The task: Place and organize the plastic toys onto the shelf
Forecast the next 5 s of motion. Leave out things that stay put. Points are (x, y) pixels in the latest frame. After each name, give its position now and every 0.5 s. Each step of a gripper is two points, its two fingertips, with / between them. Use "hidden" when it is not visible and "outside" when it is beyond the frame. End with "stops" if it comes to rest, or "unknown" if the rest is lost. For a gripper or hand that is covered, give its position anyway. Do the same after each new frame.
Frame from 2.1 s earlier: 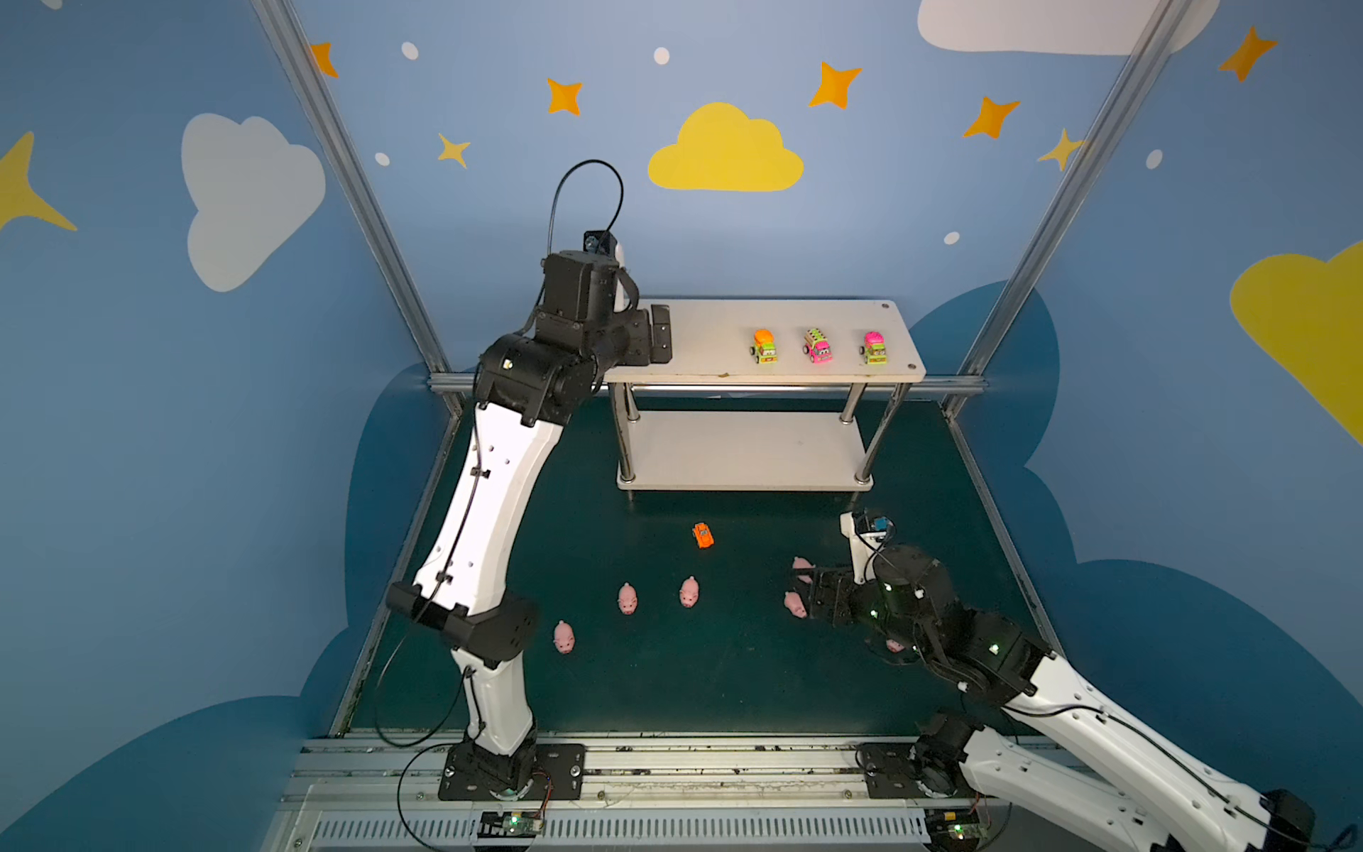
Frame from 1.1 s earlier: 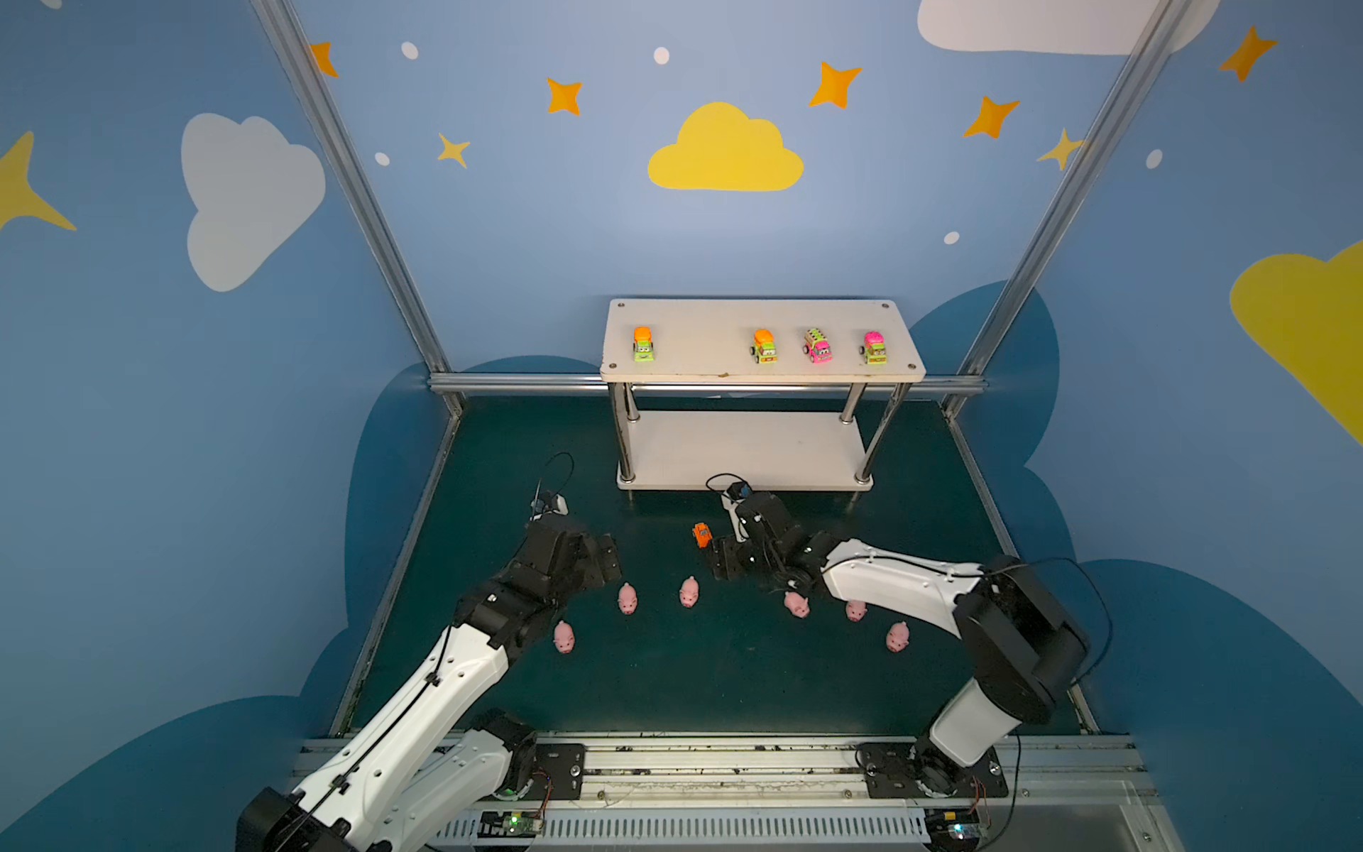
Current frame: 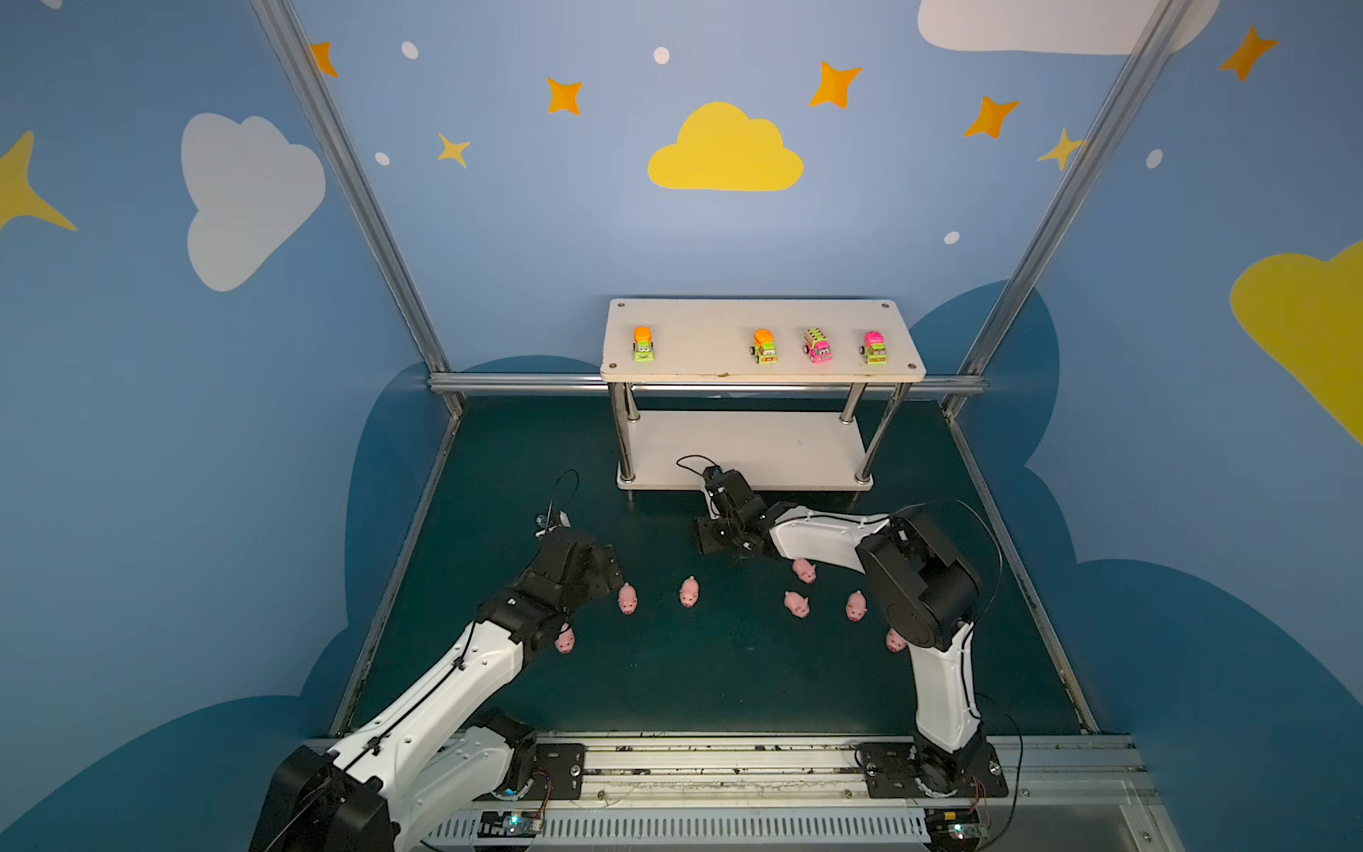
orange toy car: hidden hidden hidden hidden (738, 529) (741, 468) (713, 371) (703, 341) (707, 345) (707, 349) hidden
left gripper: (609, 550)/(622, 584) (611, 548)/(622, 584) (611, 548)/(622, 584) (614, 550)/(622, 587) (622, 557)/(629, 596) (649, 564)/(644, 610) (643, 564)/(637, 615) (637, 560)/(633, 613) stops
right gripper: (696, 524)/(701, 550) (694, 530)/(699, 554) (695, 538)/(700, 562) (712, 552)/(719, 578) (732, 534)/(741, 563) (739, 474)/(751, 502) (706, 377)/(715, 405) (695, 345)/(701, 377) (700, 349)/(705, 379) (695, 348)/(703, 383) (689, 347)/(698, 386)

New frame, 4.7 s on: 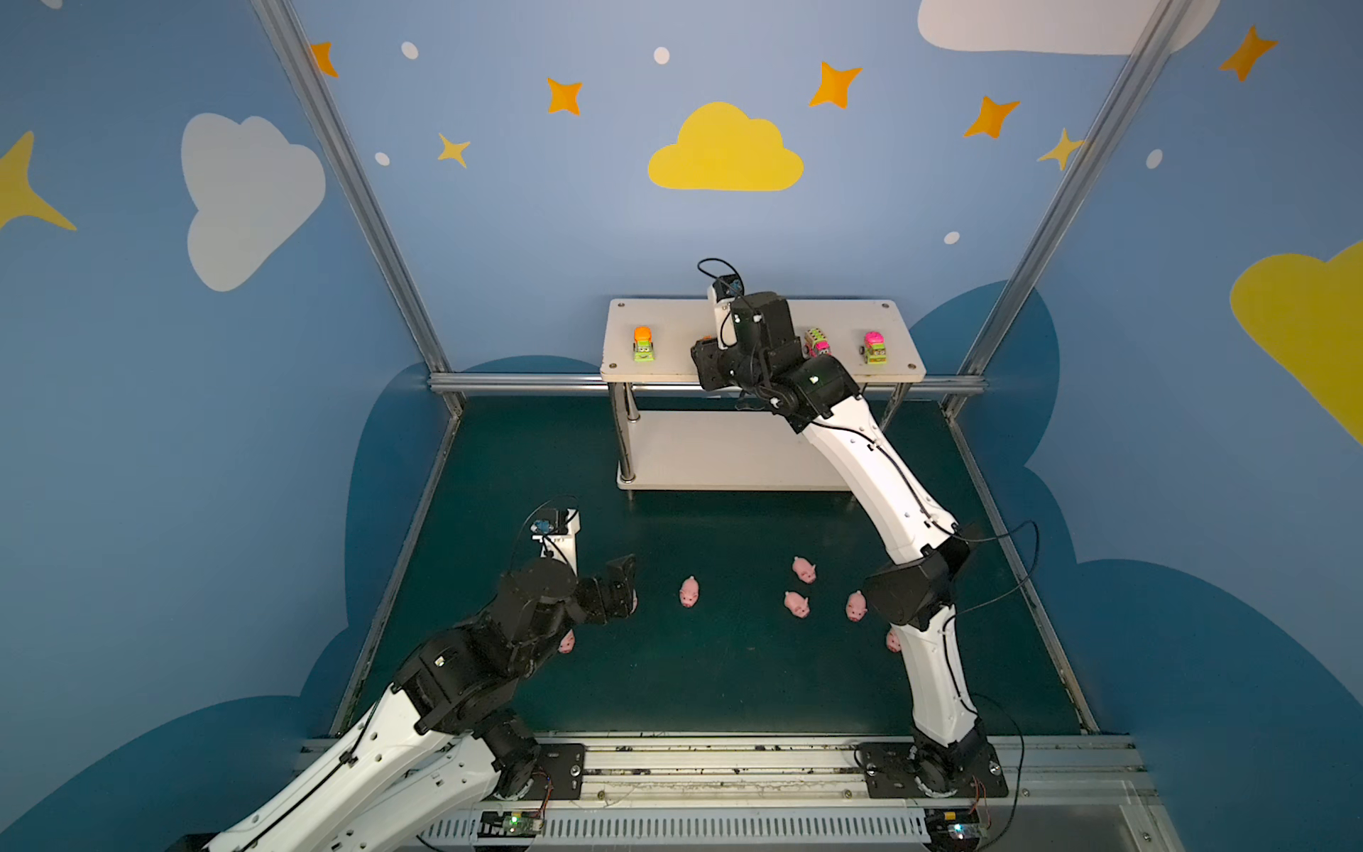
left gripper: (633, 558)/(633, 609) (625, 558)/(625, 611) (620, 559)/(620, 613) (618, 560)/(618, 616) (625, 562)/(624, 616) (667, 577)/(667, 622) (730, 590)/(724, 633) (733, 571)/(726, 611) (724, 558)/(718, 594) (713, 560)/(709, 598) (701, 565)/(697, 605)
right gripper: (692, 347)/(701, 386) (686, 347)/(695, 387) (681, 347)/(689, 388) (675, 347)/(684, 388) (707, 377)/(719, 422) (792, 526)/(805, 571) (811, 601)/(824, 641) (807, 575)/(814, 609) (797, 556)/(799, 588) stops

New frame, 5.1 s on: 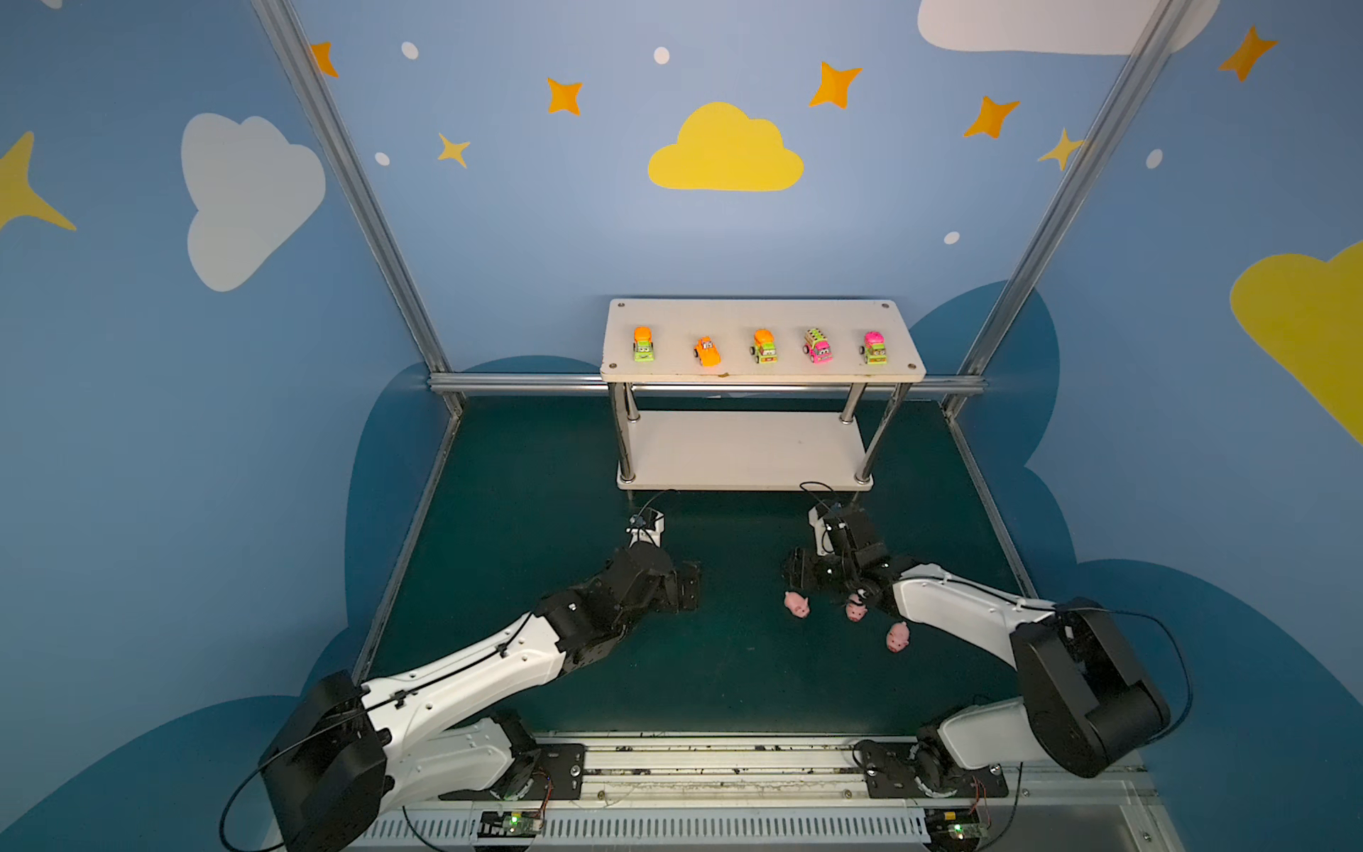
left gripper: (699, 567)/(694, 607) (692, 567)/(690, 609) (690, 569)/(688, 611) (689, 567)/(686, 610) (689, 560)/(687, 605) (682, 551)/(680, 598) (676, 549)/(674, 594) (668, 544)/(666, 591) (658, 560)/(653, 609) (665, 588)/(658, 636) (675, 589)/(668, 637)
right gripper: (788, 554)/(788, 588) (792, 562)/(792, 592) (788, 562)/(790, 590) (789, 548)/(792, 574) (797, 512)/(799, 539) (818, 460)/(816, 487) (817, 451)/(815, 477) (816, 448)/(812, 479) (812, 483)/(813, 517) (805, 553)/(810, 591) (797, 577)/(803, 614)

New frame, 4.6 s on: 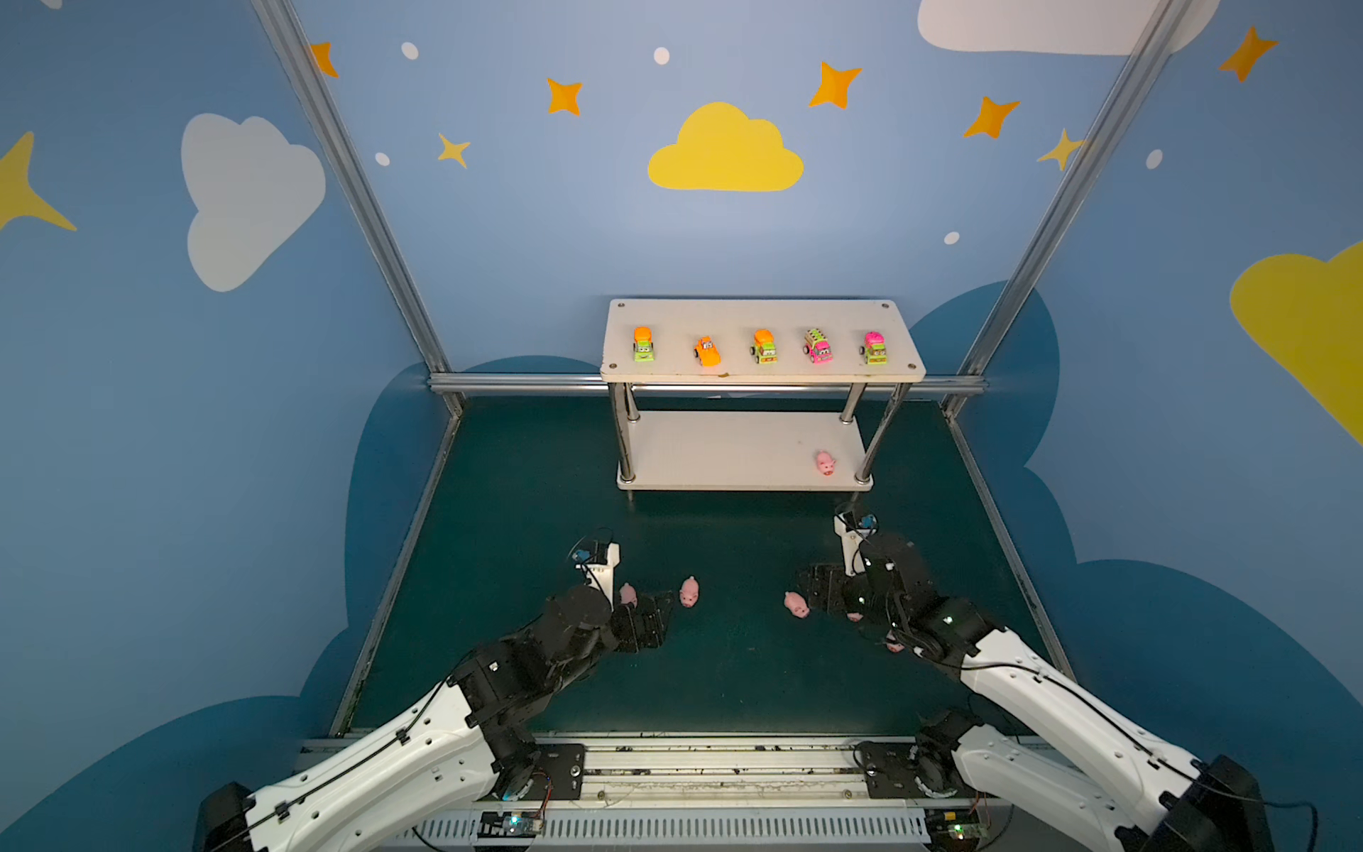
left gripper: (667, 594)/(660, 641) (677, 587)/(670, 637) (686, 581)/(680, 632) (690, 575)/(684, 629) (667, 577)/(664, 630) (658, 579)/(656, 633) (660, 579)/(658, 630) (663, 571)/(662, 620) (660, 562)/(660, 609) (652, 556)/(652, 603) (646, 552)/(646, 599)
right gripper: (803, 569)/(809, 607) (795, 579)/(802, 616) (788, 588)/(794, 625) (779, 597)/(786, 633) (769, 599)/(775, 635) (777, 599)/(784, 633) (775, 592)/(782, 624) (781, 527)/(783, 556) (786, 466)/(786, 494) (784, 452)/(782, 479) (782, 451)/(781, 484)

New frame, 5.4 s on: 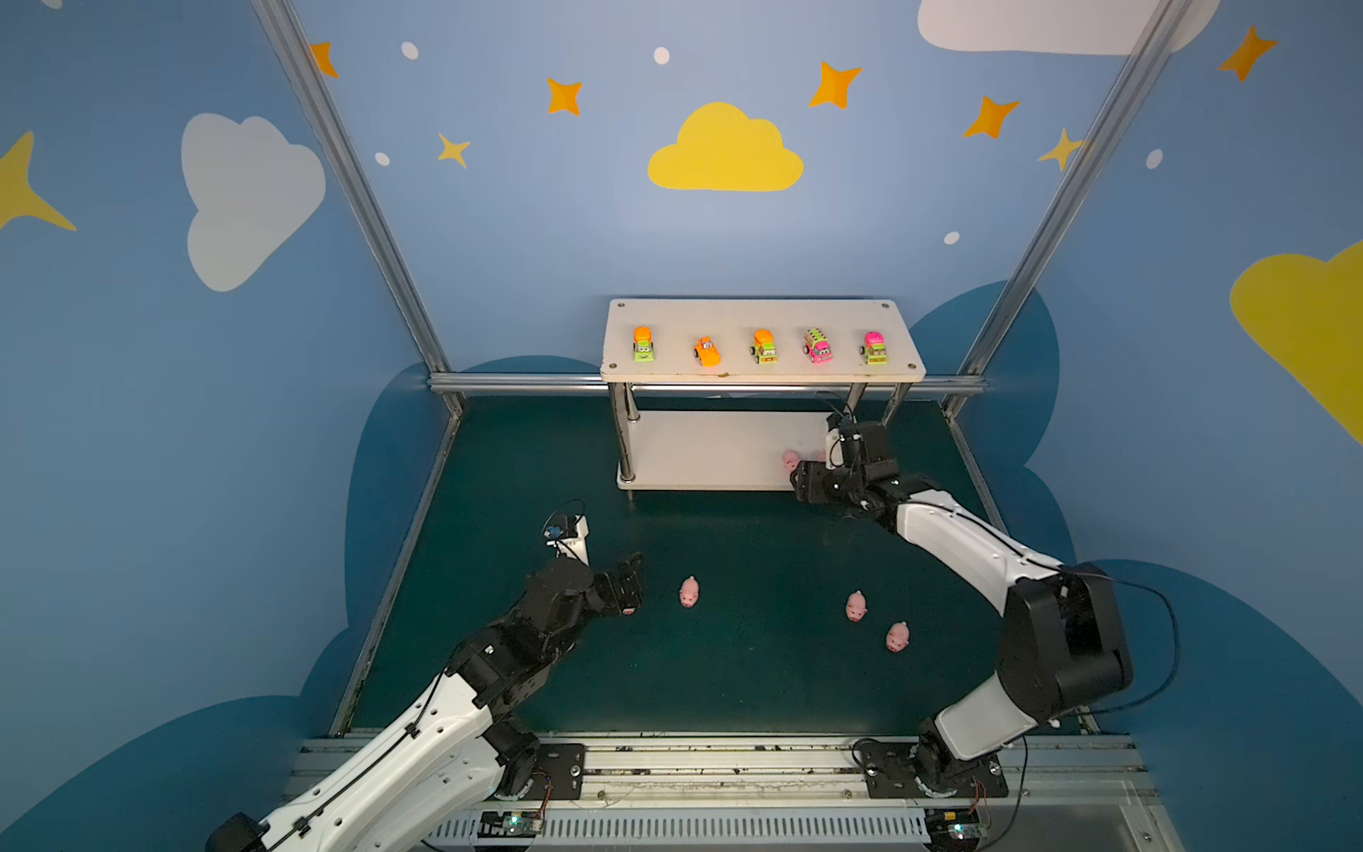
left gripper: (639, 554)/(639, 603) (652, 588)/(650, 630) (662, 587)/(658, 632) (673, 586)/(666, 634) (681, 585)/(672, 635) (676, 584)/(669, 635) (671, 584)/(664, 633) (667, 582)/(661, 631) (665, 580)/(660, 627) (659, 571)/(653, 618) (652, 564)/(650, 611)
right gripper: (794, 464)/(797, 501) (807, 564)/(816, 603) (816, 574)/(819, 611) (824, 584)/(823, 620) (831, 592)/(826, 626) (829, 592)/(825, 622) (824, 586)/(820, 613) (817, 575)/(813, 603) (795, 539)/(793, 567) (770, 484)/(768, 512) (757, 459)/(755, 485)

